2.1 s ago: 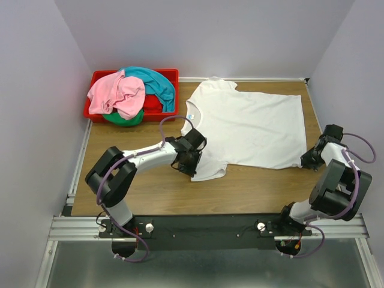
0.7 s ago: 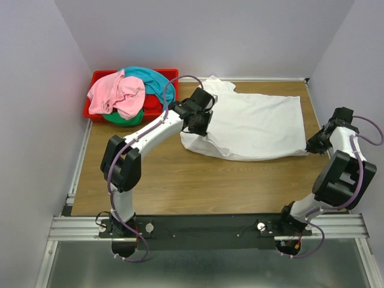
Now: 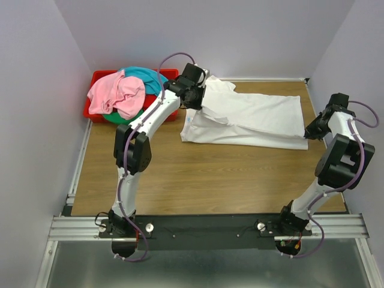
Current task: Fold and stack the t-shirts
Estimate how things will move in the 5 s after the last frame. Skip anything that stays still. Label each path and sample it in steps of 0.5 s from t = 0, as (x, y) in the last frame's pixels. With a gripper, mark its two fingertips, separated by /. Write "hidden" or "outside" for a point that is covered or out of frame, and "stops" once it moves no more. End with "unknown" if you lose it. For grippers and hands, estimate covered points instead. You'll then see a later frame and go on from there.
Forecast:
robot's left gripper: (200, 108)/(200, 108) (198, 107)/(198, 107) (191, 93)/(206, 94) (201, 120)/(215, 122) (198, 132)/(212, 135) (194, 138)/(208, 142) (198, 136)/(212, 140) (197, 137)/(212, 141) (197, 139)/(211, 142) stops
robot's right gripper: (305, 137)/(305, 137) (305, 135)/(305, 135) (299, 120)/(311, 132) (284, 124)/(296, 135) (277, 136)/(290, 146) (278, 141)/(290, 152) (284, 136)/(297, 146) (286, 137)/(297, 144) (291, 137)/(297, 141) (296, 130)/(298, 131) (293, 125)/(297, 127)

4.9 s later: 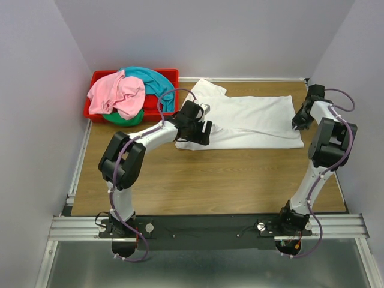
robot's left gripper: (195, 139)/(209, 143) (194, 139)/(209, 143) (194, 139)/(209, 143) (194, 140)/(208, 143) (194, 141)/(208, 144) (194, 141)/(208, 145) (192, 145)/(207, 148) (201, 131)/(215, 134) (208, 131)/(222, 134) (209, 135)/(223, 138) (214, 128)/(228, 131)
robot's right gripper: (294, 127)/(296, 128) (295, 129)/(302, 134) (295, 134)/(301, 139) (294, 136)/(295, 136) (294, 128)/(295, 128) (294, 118)/(297, 122) (295, 106)/(299, 113) (279, 117)/(285, 123) (269, 124)/(276, 129) (266, 130)/(273, 135) (266, 131)/(273, 136)

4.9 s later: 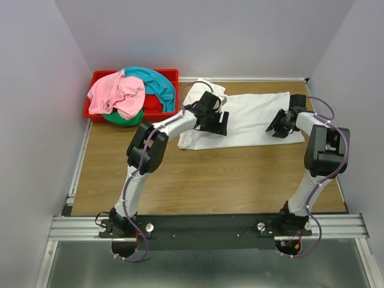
white t-shirt: (239, 118) (239, 119) (240, 122) (240, 124) (241, 125) (243, 136) (241, 145) (239, 148) stops
robot's left gripper: (213, 131)/(227, 134) (217, 121)/(231, 125) (222, 117)/(235, 121) (208, 119)/(223, 123) (199, 136)/(213, 140) (197, 142)/(210, 147) (195, 153)/(208, 158) (196, 150)/(210, 155) (212, 102)/(227, 106) (196, 99)/(211, 100) (189, 118)/(204, 121)
robot's right gripper: (266, 130)/(273, 135) (266, 134)/(273, 139) (266, 137)/(273, 142) (269, 141)/(277, 147) (269, 143)/(278, 149) (269, 156)/(278, 163) (268, 170)/(278, 178) (273, 153)/(284, 163) (297, 123)/(307, 131) (299, 118)/(307, 125) (291, 125)/(299, 131)

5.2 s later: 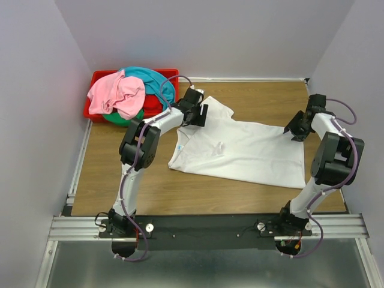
white t-shirt: (238, 149) (237, 151) (236, 158) (236, 163) (236, 163) (236, 163) (236, 163) (236, 163) (236, 162) (238, 161) (239, 160)
robot's left gripper: (188, 121)/(203, 123) (186, 126)/(201, 129) (189, 138)/(203, 142) (191, 135)/(207, 138) (201, 110)/(217, 113) (197, 103)/(212, 105) (197, 107)/(212, 108) (199, 107)/(210, 108) (206, 107)/(206, 107) stops
robot's right gripper: (284, 132)/(292, 139) (280, 145)/(288, 152) (278, 158)/(286, 165) (285, 151)/(295, 159) (295, 140)/(303, 147) (296, 143)/(304, 150) (299, 147)/(306, 153) (299, 147)/(306, 153) (300, 146)/(307, 152) (300, 141)/(306, 147) (301, 132)/(307, 138)

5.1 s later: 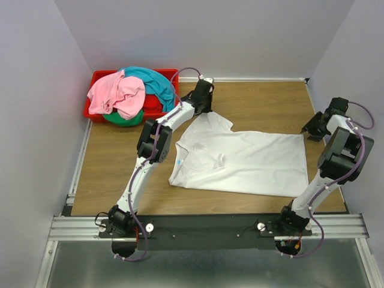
white t-shirt: (239, 160) (239, 160) (240, 156) (243, 144) (245, 140) (245, 144) (245, 148) stops
robot's left gripper: (208, 108)/(208, 108) (208, 108)/(208, 108) (209, 106)/(209, 106) (211, 83)/(211, 83) (212, 87)/(212, 87) (208, 114)/(208, 114) (206, 126)/(206, 126) (202, 130)/(202, 130) (194, 136)/(204, 141) (209, 118)/(220, 121) (224, 128)/(234, 133)
robot's right gripper: (302, 131)/(308, 138) (299, 133)/(305, 138) (301, 134)/(301, 134) (308, 114)/(308, 114) (303, 127)/(303, 127) (307, 136)/(307, 136) (309, 139)/(309, 139) (309, 142)/(309, 142) (304, 145)/(313, 153) (290, 126)/(300, 133) (276, 134)/(285, 140)

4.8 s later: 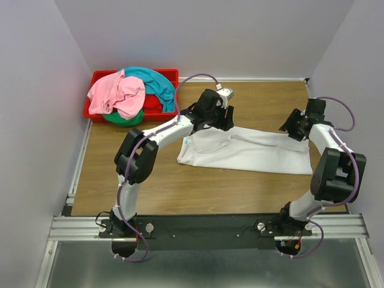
robot's left gripper: (222, 120)/(233, 124) (222, 135)/(233, 139) (220, 143)/(224, 145) (218, 146)/(220, 147) (218, 154)/(225, 158) (208, 147)/(217, 151) (207, 143)/(217, 146) (216, 125)/(226, 128) (204, 119)/(215, 121) (207, 132)/(218, 133) (214, 122)/(224, 124)
robot's right gripper: (280, 129)/(289, 135) (274, 141)/(283, 147) (274, 144)/(282, 150) (275, 145)/(283, 151) (275, 145)/(283, 151) (278, 135)/(287, 141) (275, 143)/(284, 149) (271, 153)/(278, 161) (272, 152)/(280, 160) (266, 159)/(276, 167) (256, 161)/(266, 167)

